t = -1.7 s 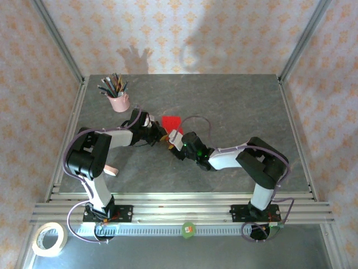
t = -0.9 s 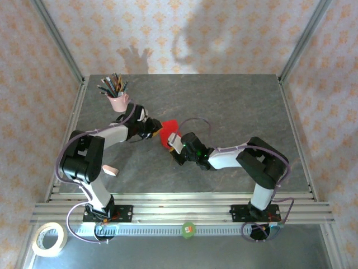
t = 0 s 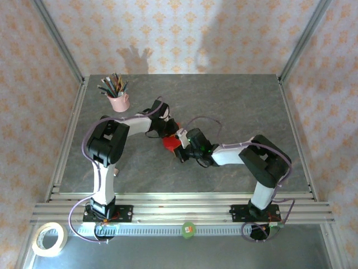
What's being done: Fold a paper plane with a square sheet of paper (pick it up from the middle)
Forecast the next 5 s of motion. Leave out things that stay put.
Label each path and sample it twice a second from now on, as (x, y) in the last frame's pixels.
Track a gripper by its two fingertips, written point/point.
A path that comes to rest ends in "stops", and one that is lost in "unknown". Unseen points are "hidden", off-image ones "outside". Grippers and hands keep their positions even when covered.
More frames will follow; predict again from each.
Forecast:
robot's left gripper: (176, 133)/(178, 132) (176, 133)/(179, 132) (176, 132)/(178, 131) (172, 131)/(174, 130) (172, 132)/(174, 131) (172, 132)/(174, 131) (172, 131)/(174, 131) (161, 125)/(163, 123) (167, 142)/(168, 141) stops

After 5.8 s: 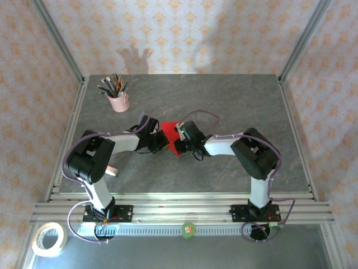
robot's right gripper: (176, 145)/(177, 144) (174, 144)/(179, 143) (175, 137)/(180, 136) (174, 148)/(175, 148) (173, 150)/(175, 150) (174, 150)/(175, 150) (174, 150)/(176, 150) (174, 150)/(176, 150) (176, 153)/(178, 153) (182, 159)/(183, 158) (175, 144)/(176, 144)

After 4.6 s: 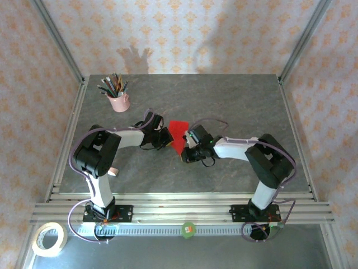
robot's left gripper: (171, 141)/(172, 141) (172, 139)/(173, 139) (172, 139)/(173, 138) (175, 132)/(176, 131) (177, 135)/(178, 134) stops
robot's right gripper: (183, 159)/(184, 158) (175, 144)/(176, 144) (177, 147)/(178, 147) (181, 147)/(181, 147) (181, 147)/(182, 147) (181, 147)/(182, 147) (182, 148)/(182, 148) (188, 154)/(189, 154) (185, 146)/(186, 147) stops

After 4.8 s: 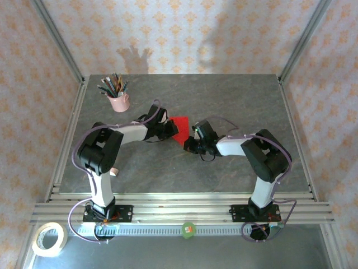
robot's left gripper: (177, 133)/(178, 132) (181, 139)/(181, 138) (178, 137)/(179, 137) (162, 132)/(164, 131) (160, 130)/(165, 126) (167, 137)/(171, 134) (170, 137)/(173, 134) stops
robot's right gripper: (185, 147)/(185, 148) (185, 147)/(185, 147) (185, 147)/(186, 147) (186, 147)/(187, 147) (182, 136)/(185, 137) stops

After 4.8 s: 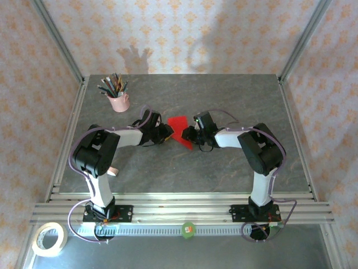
red folded paper: (180, 131) (180, 131) (180, 131) (180, 131) (180, 131) (180, 131) (177, 131) (171, 130) stops
robot's left gripper: (169, 136)/(172, 133) (169, 136)/(172, 133) (171, 136)/(174, 133) (173, 135)/(176, 132) (174, 133)/(177, 130) (175, 133)/(177, 131) (174, 133)/(175, 132) (168, 129)/(168, 128) (169, 131)/(169, 130) stops
robot's right gripper: (183, 136)/(186, 138) (183, 136)/(186, 138) (183, 136)/(186, 138) (183, 136)/(186, 138) (183, 136)/(186, 138) (183, 136)/(186, 138) (183, 135)/(189, 136) (182, 133)/(189, 131) (177, 145)/(182, 142) (176, 145)/(181, 141) (176, 142)/(180, 139)

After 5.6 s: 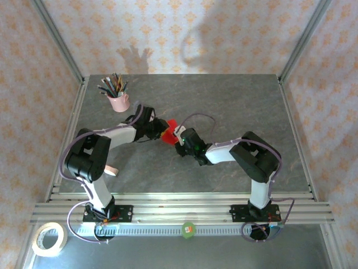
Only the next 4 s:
red folded paper: (170, 133) (167, 138) stops
robot's left gripper: (165, 131)/(168, 127) (154, 130)/(157, 126) (166, 135)/(168, 134) (168, 137)/(168, 136) (170, 140)/(171, 139) (171, 138)/(172, 137) stops
robot's right gripper: (177, 143)/(179, 142) (175, 147)/(176, 146) (171, 149)/(172, 148) (172, 147)/(173, 147) (172, 147)/(174, 147) (172, 147)/(173, 147) (171, 147)/(174, 147) (175, 148)/(179, 148) (177, 148)/(179, 148)

